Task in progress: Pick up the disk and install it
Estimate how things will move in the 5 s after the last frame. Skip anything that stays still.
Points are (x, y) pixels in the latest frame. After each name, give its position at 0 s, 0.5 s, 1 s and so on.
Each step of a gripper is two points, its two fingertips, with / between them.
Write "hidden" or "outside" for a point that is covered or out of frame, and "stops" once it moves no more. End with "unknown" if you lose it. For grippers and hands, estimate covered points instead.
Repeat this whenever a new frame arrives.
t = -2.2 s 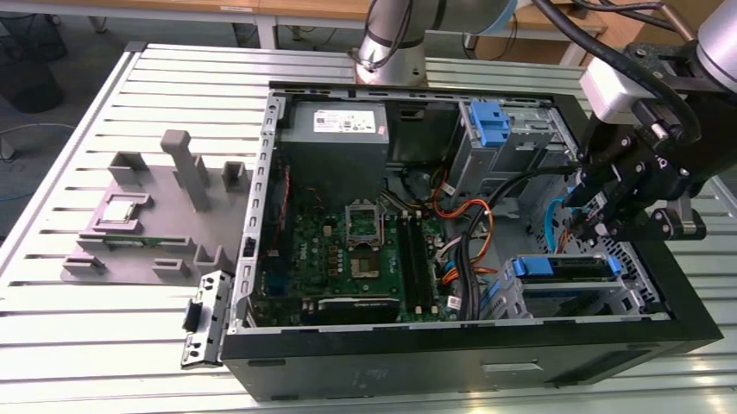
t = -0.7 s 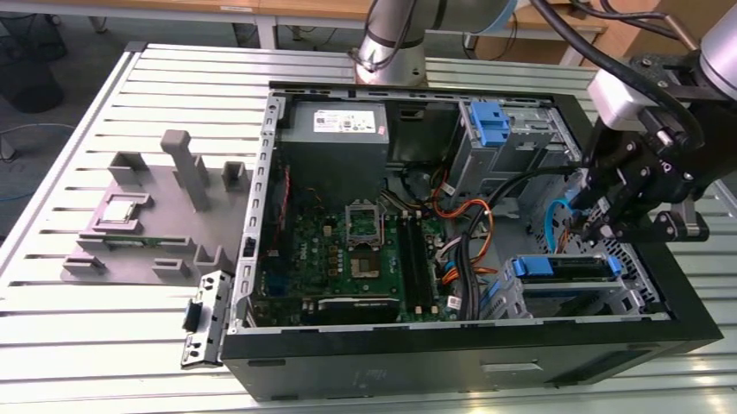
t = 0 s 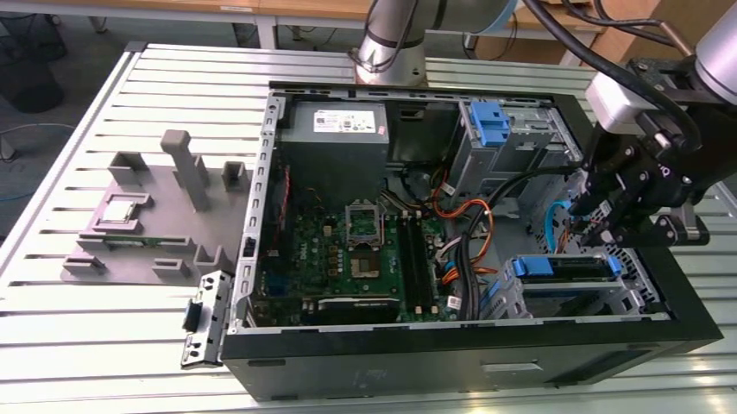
gripper: (576, 212)/(588, 241) (576, 213)/(587, 241) (576, 213)/(587, 241) (577, 217)/(586, 238) (578, 220)/(584, 234) (579, 223)/(583, 231) (580, 225)/(582, 230) (581, 226)/(583, 231) (584, 231)/(586, 236) (583, 237)/(586, 242) (581, 241)/(583, 247)

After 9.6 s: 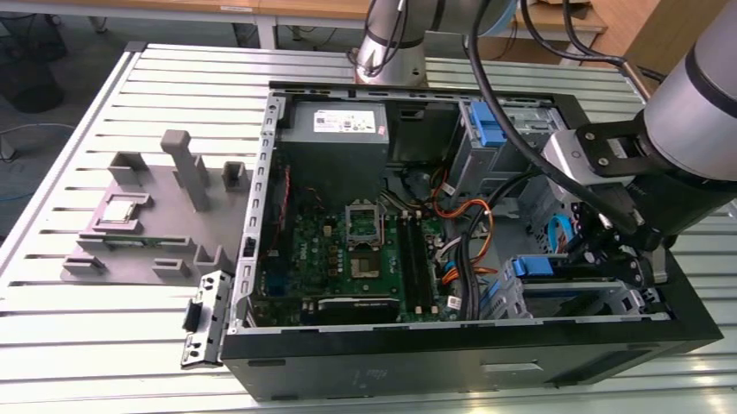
gripper: (574, 250)/(576, 256) (574, 251)/(576, 256) (573, 251)/(575, 257) (572, 252)/(575, 257) (572, 252)/(574, 258) (570, 254)/(572, 259) (570, 254)/(572, 259) (568, 251)/(573, 263) (569, 247)/(576, 265) (576, 239)/(583, 257) (579, 236)/(586, 254)

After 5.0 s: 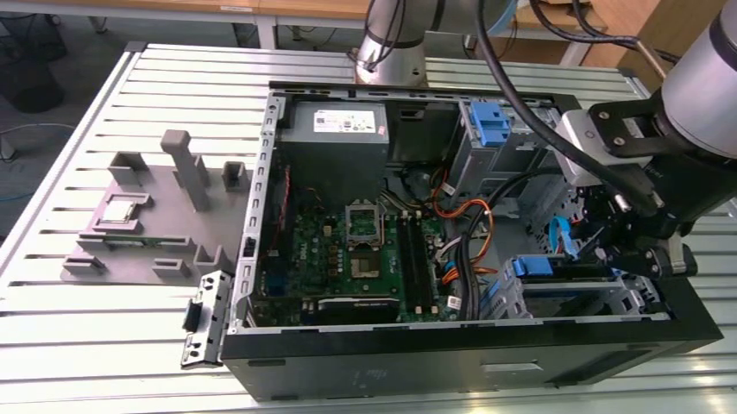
gripper: (579, 236)/(586, 254) (576, 236)/(584, 254) (562, 237)/(568, 255) (556, 237)/(562, 256) (562, 237)/(568, 256) (573, 237)/(580, 255) (580, 237)/(586, 255) stops

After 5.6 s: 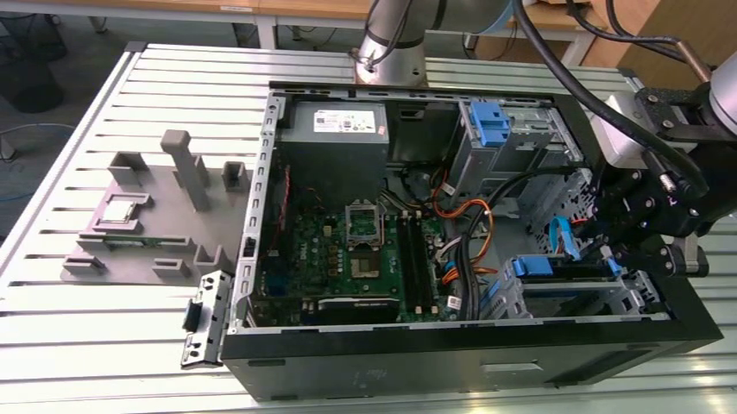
gripper: (582, 235)/(588, 253) (583, 235)/(589, 253) (589, 235)/(596, 253) (589, 233)/(596, 251) (585, 224)/(591, 242) (587, 222)/(593, 239) (588, 221)/(594, 238) (589, 220)/(595, 238) stops

